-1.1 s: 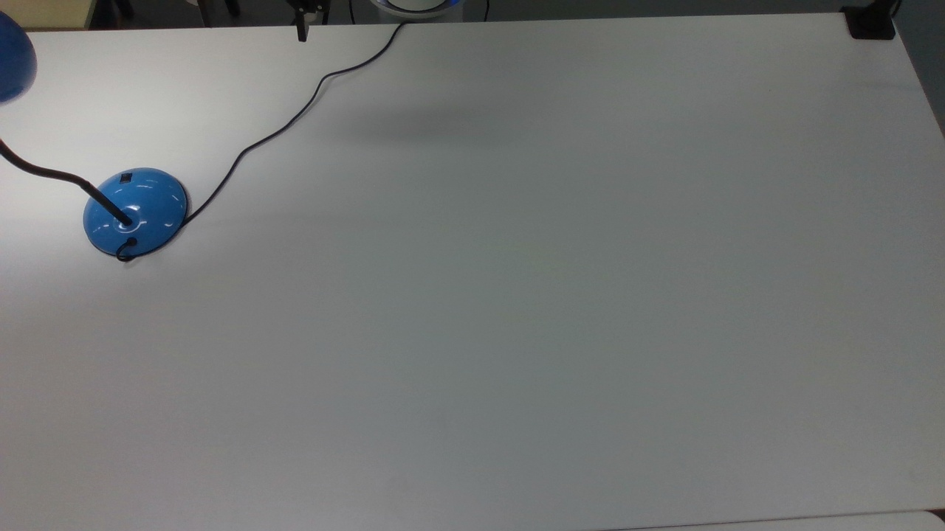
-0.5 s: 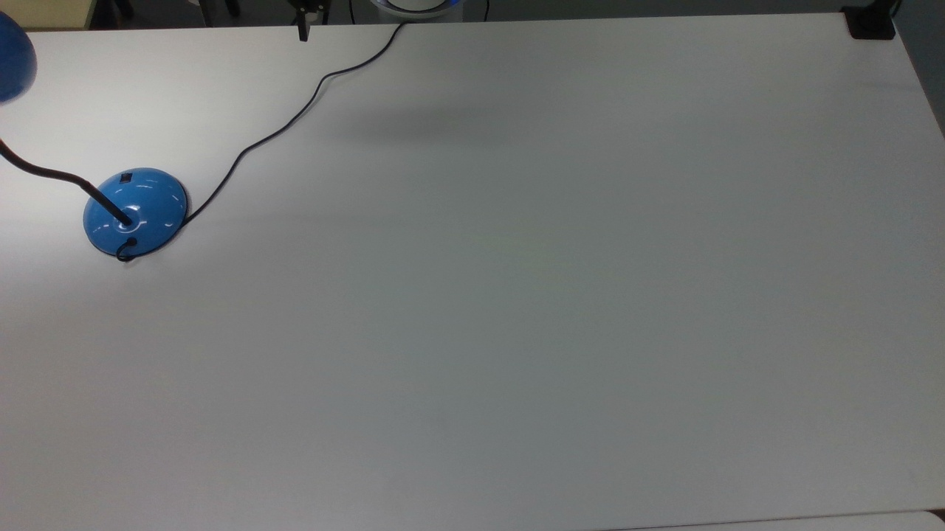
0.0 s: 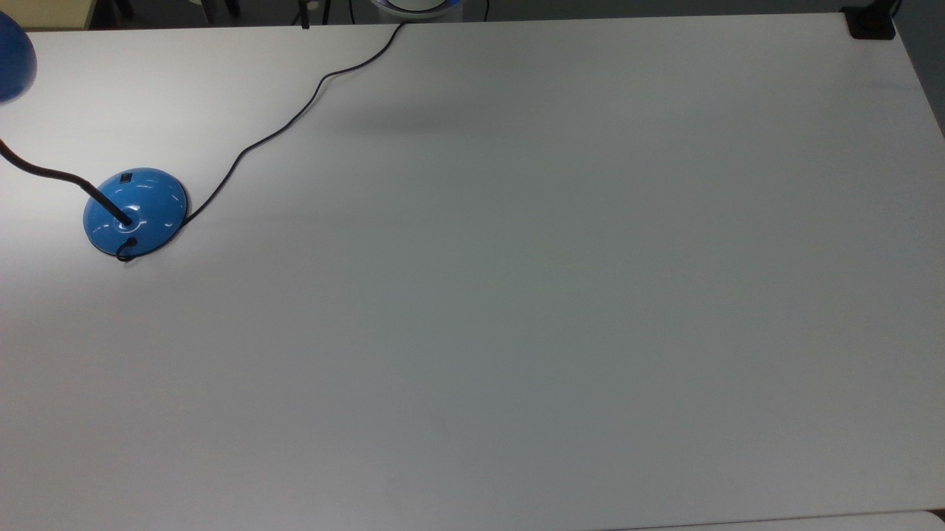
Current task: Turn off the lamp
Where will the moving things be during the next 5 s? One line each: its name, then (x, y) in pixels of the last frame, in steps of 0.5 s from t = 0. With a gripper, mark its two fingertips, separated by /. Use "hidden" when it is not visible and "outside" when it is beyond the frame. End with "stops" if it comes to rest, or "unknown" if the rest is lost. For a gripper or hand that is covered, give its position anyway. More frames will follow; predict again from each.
gripper: (217, 29)/(297, 34) (112, 3)/outside (124, 57)/(137, 55) (114, 103)/(114, 103) (112, 138)/(113, 138) (118, 172)/(118, 172) (118, 179)/(118, 179) (117, 174)/(117, 174) (119, 174)/(120, 173) (115, 103)/(116, 103) (138, 1)/(138, 0)

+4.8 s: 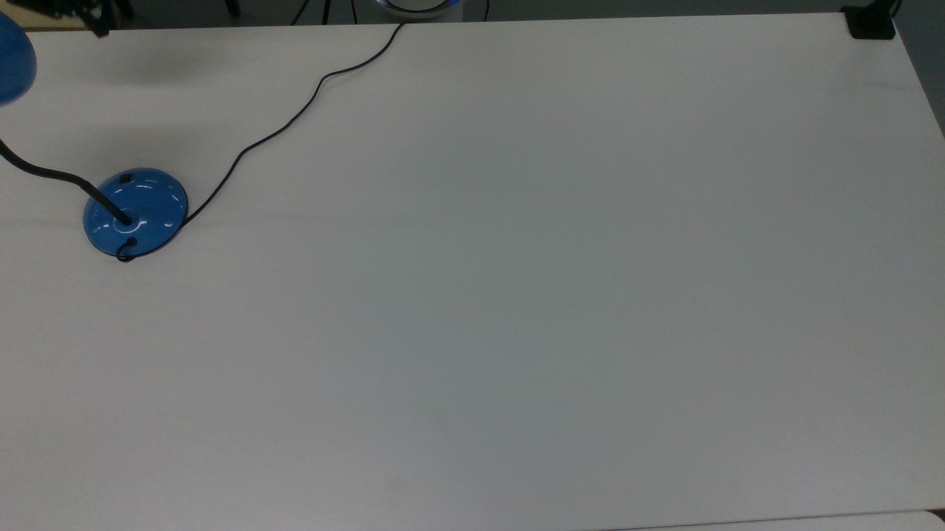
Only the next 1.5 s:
gripper: (107, 39)/(108, 39) outside (283, 16)/(294, 16) (245, 38)/(316, 41)

